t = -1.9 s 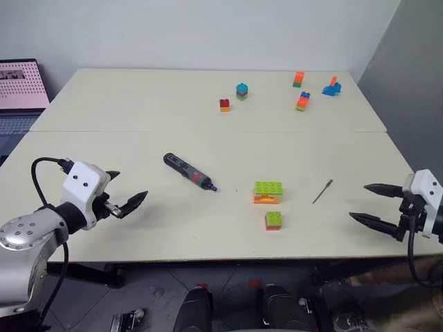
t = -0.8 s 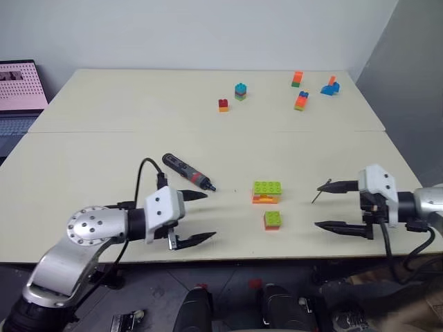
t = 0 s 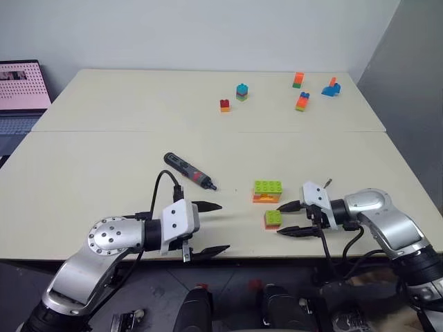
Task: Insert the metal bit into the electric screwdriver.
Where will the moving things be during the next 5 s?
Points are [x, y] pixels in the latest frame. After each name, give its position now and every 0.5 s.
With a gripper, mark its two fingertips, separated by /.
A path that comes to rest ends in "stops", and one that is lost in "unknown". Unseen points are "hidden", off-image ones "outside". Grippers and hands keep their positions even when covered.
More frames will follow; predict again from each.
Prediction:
small green and red block stack: [273, 221] [272, 219] [339, 190] [366, 178] [367, 178] hidden hidden hidden [367, 178] stops
large green and orange block stack: [268, 192] [268, 192] [268, 192] [268, 192] [268, 192] [268, 192] [271, 190] [299, 184] [369, 191] [382, 193] [382, 194]
left gripper: [223, 207]/[230, 246] [228, 205]/[235, 243] [240, 191]/[250, 229] [243, 185]/[254, 222] [232, 187]/[243, 222] [228, 192]/[238, 227] [231, 195]/[241, 231] [245, 192]/[254, 229] [279, 183]/[286, 224] [287, 179]/[295, 221] [230, 157]/[235, 192]
right gripper: [276, 210]/[276, 232] [276, 210]/[274, 225] [345, 186]/[337, 195] [380, 175]/[362, 182] [351, 167]/[336, 188] [294, 173]/[289, 199] [273, 177]/[272, 199] [307, 175]/[300, 189] [379, 186]/[366, 195] [398, 192]/[373, 199] [358, 175]/[340, 202]

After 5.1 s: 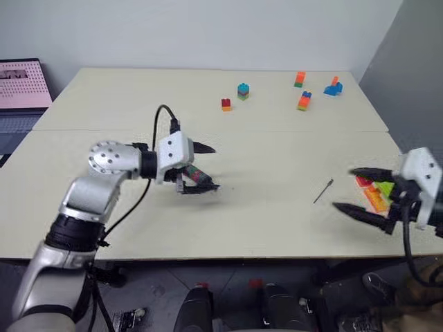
dark gray electric screwdriver: [189, 172] [189, 172] [189, 172] [191, 169] [194, 165] [212, 159] [233, 160] [233, 166] [230, 167] stops
thin metal bit: [323, 191] [323, 191] [323, 191] [323, 191] [323, 191] [323, 191] [323, 191] [323, 191] [323, 191] [321, 190] [314, 187]
left gripper: [216, 151]/[220, 185] [213, 161]/[201, 190] [215, 176]/[200, 198] [215, 171]/[205, 188] [215, 164]/[208, 177] [225, 145]/[227, 157] [236, 138]/[247, 148] [232, 144]/[244, 153] [229, 146]/[242, 154] stops
right gripper: [348, 171]/[332, 203] [315, 172]/[302, 206] [307, 181]/[293, 216] [307, 179]/[294, 213] [307, 177]/[294, 212] [307, 170]/[294, 205] [307, 164]/[295, 199] [312, 164]/[307, 198] [316, 168]/[327, 196] [315, 176]/[331, 194] [315, 179]/[323, 188]

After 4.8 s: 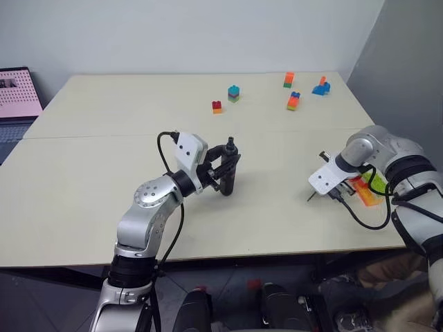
dark gray electric screwdriver: [228, 167] [229, 169] [225, 159] [240, 158] [239, 155] [237, 154] [234, 153] stops
thin metal bit: [318, 189] [309, 184] [291, 158] [285, 124] [268, 98] [251, 86] [239, 89] [236, 96] [234, 101] [234, 103] [234, 105]
left gripper: [228, 147]/[241, 154] [228, 147]/[242, 156] [221, 137]/[235, 145] [237, 136]/[252, 145] [235, 133]/[251, 140] [232, 133]/[249, 138] [229, 133]/[245, 138] stops
right gripper: [317, 179]/[328, 190] [311, 180]/[314, 185] [291, 158]/[291, 162] [283, 126]/[282, 129] [266, 100]/[265, 104] [250, 89]/[248, 93] [239, 91]/[236, 95] [235, 98]/[233, 101] [234, 103]/[232, 106] stops

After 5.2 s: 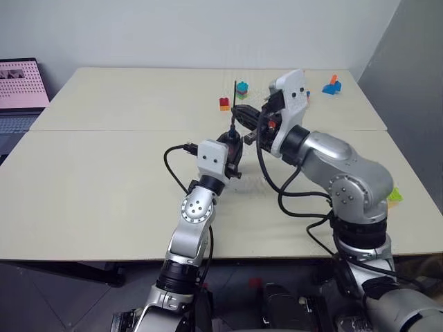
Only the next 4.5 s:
dark gray electric screwdriver: [232, 152] [232, 152] [232, 152] [233, 152] [234, 152] [226, 134] [222, 152] [235, 169] stops
thin metal bit: [234, 106] [235, 106] [233, 104] [234, 109] [235, 109] [232, 89] [268, 156] [277, 192] stops
left gripper: [226, 132]/[243, 137] [226, 132]/[242, 136] [226, 132]/[243, 136] [227, 132]/[244, 137] [228, 131]/[245, 136] [221, 114]/[238, 120] [233, 147]/[230, 161] [250, 170]/[243, 187] [241, 164]/[237, 191] [179, 157]/[190, 183]
right gripper: [233, 107]/[231, 110] [234, 107]/[232, 110] [232, 106]/[230, 109] [234, 110]/[231, 114] [239, 111]/[228, 120] [308, 84]/[285, 109] [325, 119]/[315, 160] [324, 148]/[317, 185] [326, 154]/[319, 189] [327, 162]/[316, 193]

